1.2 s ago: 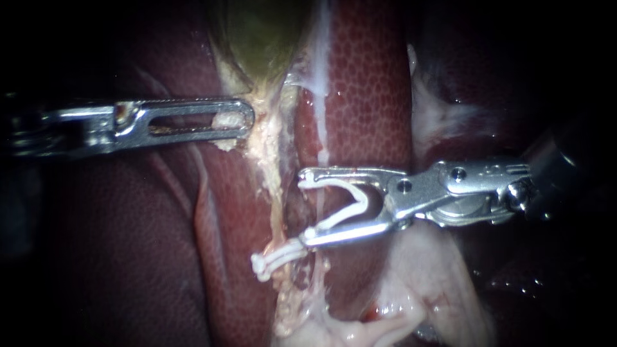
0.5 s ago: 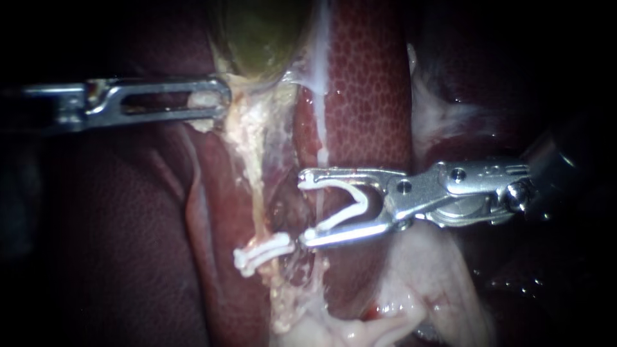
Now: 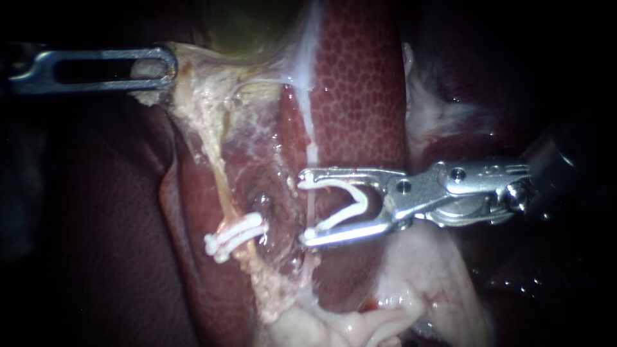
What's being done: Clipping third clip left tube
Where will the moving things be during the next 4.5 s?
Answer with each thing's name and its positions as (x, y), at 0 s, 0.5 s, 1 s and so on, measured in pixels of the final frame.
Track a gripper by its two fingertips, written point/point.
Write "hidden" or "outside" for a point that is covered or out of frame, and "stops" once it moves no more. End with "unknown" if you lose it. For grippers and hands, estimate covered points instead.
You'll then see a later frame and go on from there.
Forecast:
white surgical clip: (335, 205) (332, 203) (282, 199) (253, 208) (235, 213) (218, 219) (213, 217) (223, 207) stops
yellowish duct with tissue: (220, 177) (220, 177) (222, 179) (214, 181) (207, 183) (208, 184) (214, 184) (220, 182) stops
pair of white clips: (234, 237) (233, 237) (235, 239) (231, 241) (225, 243) (223, 246) (227, 246) (233, 246) stops
left gripper: (176, 65)/(174, 74) (175, 66)/(173, 75) (180, 68)/(177, 78) (182, 71)/(179, 80) (182, 72)/(179, 82) (183, 73)/(180, 83) stops
right gripper: (299, 176)/(301, 242) (294, 175)/(298, 241) (248, 173)/(247, 236) (224, 179)/(216, 242) (208, 184)/(200, 247) (187, 195)/(187, 255) (179, 195)/(185, 253) (189, 186)/(196, 240) (191, 190)/(194, 231) (189, 203)/(191, 221)

